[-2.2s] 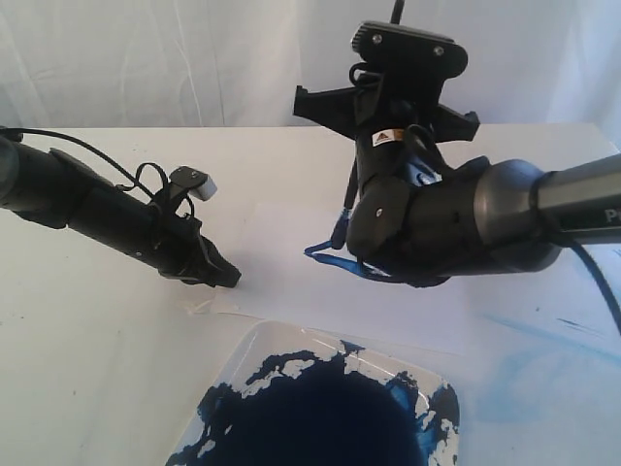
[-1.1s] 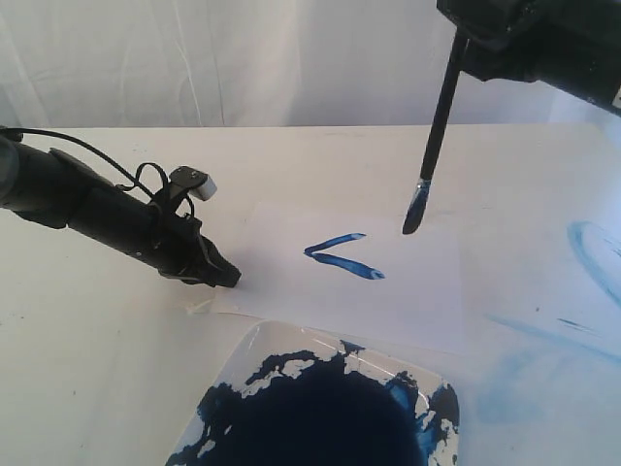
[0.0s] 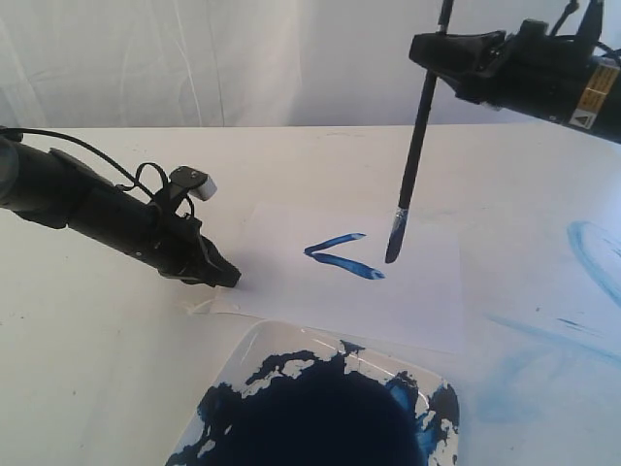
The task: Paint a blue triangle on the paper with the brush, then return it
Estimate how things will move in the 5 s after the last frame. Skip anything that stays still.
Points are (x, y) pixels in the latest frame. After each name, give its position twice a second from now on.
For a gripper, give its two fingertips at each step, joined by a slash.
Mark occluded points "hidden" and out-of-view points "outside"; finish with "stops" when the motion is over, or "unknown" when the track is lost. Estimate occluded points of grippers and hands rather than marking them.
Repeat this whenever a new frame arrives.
black paintbrush: (421, 122) (418, 125) (413, 129) (398, 137) (401, 141) (404, 139) (403, 143) (404, 144) (404, 142) (407, 135) (399, 118)
robot's right gripper: (411, 44)/(416, 43) (403, 57)/(409, 56) (402, 58)/(409, 57) (385, 78)/(392, 77) (389, 85)/(395, 84) (393, 79)/(399, 78) (392, 82)/(398, 81) (392, 84)/(399, 83) (394, 89)/(400, 88) (401, 75)/(408, 75) (412, 48)/(419, 48)

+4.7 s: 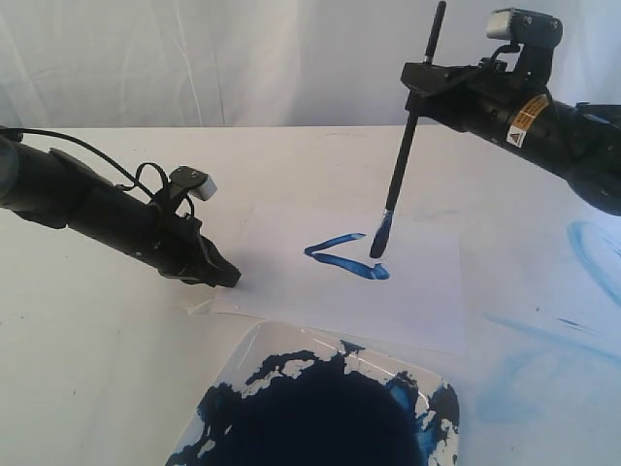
black paintbrush: (408, 130) (393, 111) (391, 114) (389, 118) (385, 122) (386, 114) (387, 105) (387, 100) (382, 104) (381, 117) (384, 124)
robot's right gripper: (406, 70)/(412, 70) (389, 56)/(396, 55) (382, 62)/(390, 61) (380, 70)/(387, 69) (378, 72)/(385, 70) (369, 90)/(376, 89) (379, 86)/(386, 85) (373, 47)/(380, 45) (373, 54)/(380, 52) (371, 70)/(378, 68) (370, 79)/(377, 77)

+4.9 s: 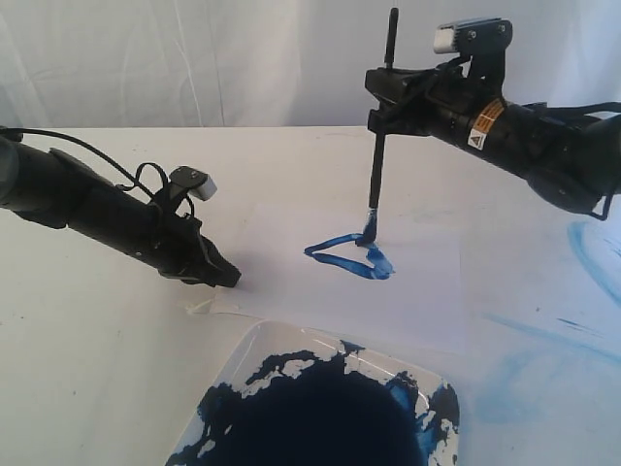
black paintbrush: (381, 127) (394, 113) (407, 99) (419, 85) (443, 181) (441, 243) (405, 277) (376, 315) (371, 346) (376, 356) (381, 361)
robot's left gripper: (238, 282)/(240, 283) (238, 282)/(240, 283) (238, 282)/(240, 283) (237, 204)/(238, 205) (96, 57)/(98, 58) (12, 410)/(14, 415) (28, 426)/(31, 430) stops
robot's right gripper: (368, 79)/(375, 77) (369, 87)/(376, 85) (376, 73)/(383, 71) outside (459, 39)/(468, 42) (439, 126)/(446, 131) (425, 146)/(431, 154) (395, 213)/(400, 220) (391, 253)/(396, 260) (398, 281)/(403, 288) (409, 280)/(415, 287)

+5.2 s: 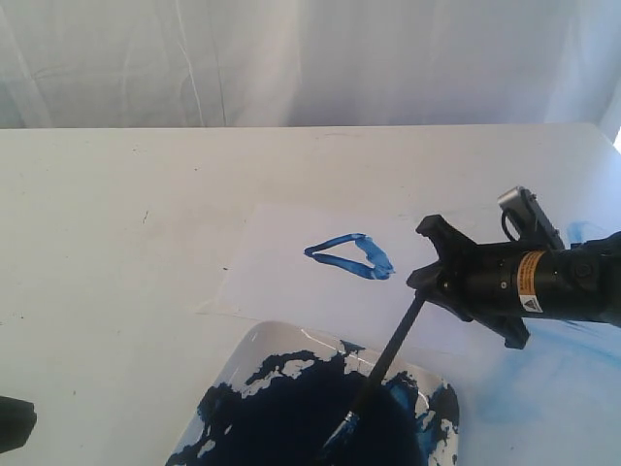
black paintbrush: (382, 364) (382, 365) (362, 358) (353, 354) stops
robot's right gripper: (410, 279)/(416, 286) (406, 276)/(411, 283) (400, 272)/(411, 284) (398, 261)/(413, 276) (523, 227)/(523, 227) outside outside outside outside outside outside

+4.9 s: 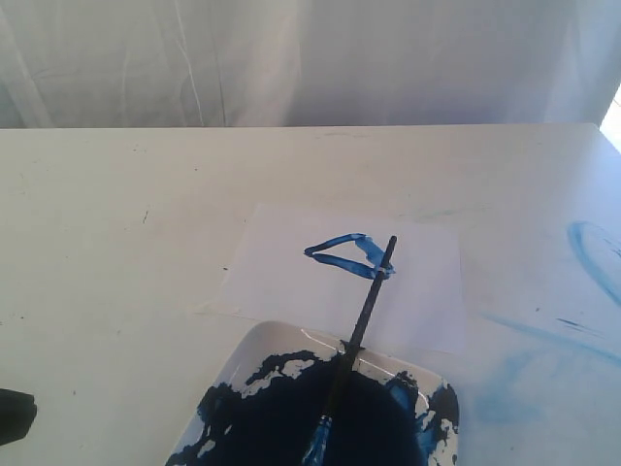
robot's left gripper: (28, 418)/(31, 422) (29, 418)/(31, 423) (29, 418)/(31, 422) (29, 418)/(31, 422) (29, 418)/(31, 422) (29, 418)/(31, 422) (29, 418)/(31, 422) (29, 418)/(31, 422) outside outside outside

